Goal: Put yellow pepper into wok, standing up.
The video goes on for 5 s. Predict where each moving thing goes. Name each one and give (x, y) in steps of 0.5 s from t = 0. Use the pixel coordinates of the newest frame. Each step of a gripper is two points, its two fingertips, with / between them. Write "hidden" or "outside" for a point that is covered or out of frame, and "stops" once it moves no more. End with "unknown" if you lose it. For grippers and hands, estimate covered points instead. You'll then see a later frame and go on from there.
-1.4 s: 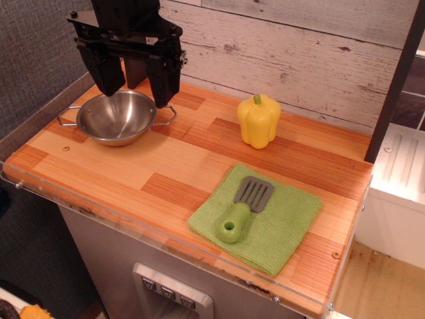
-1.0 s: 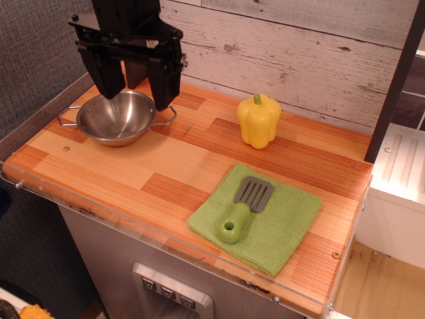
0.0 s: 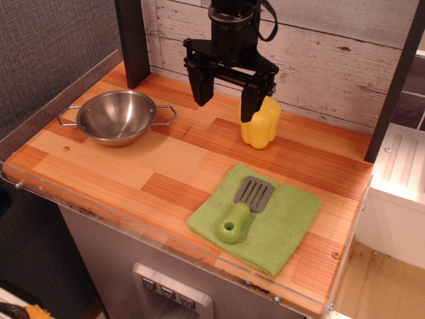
yellow bell pepper: (259, 121) (259, 121) (259, 121) (259, 121) (257, 123) (246, 112) (162, 81) (93, 86) (89, 102) (101, 111) (112, 114)
black robot gripper: (201, 105)/(246, 122) (221, 88)/(265, 102) (230, 92)/(274, 106) (240, 98)/(264, 106) (244, 102)/(259, 107) (236, 92)/(246, 95) (151, 59)/(161, 61) (78, 64)/(89, 66) (74, 82)/(85, 84) (87, 93)/(99, 94) (81, 92)/(117, 98)

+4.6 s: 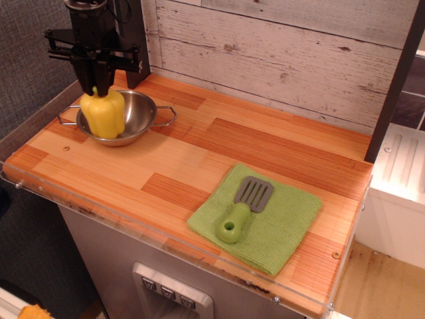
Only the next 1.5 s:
yellow bell pepper: (104, 113) (112, 114) stops
black robot gripper: (90, 95)/(102, 96) (75, 80)/(116, 85) (71, 46)/(123, 53) (101, 56)/(152, 63)

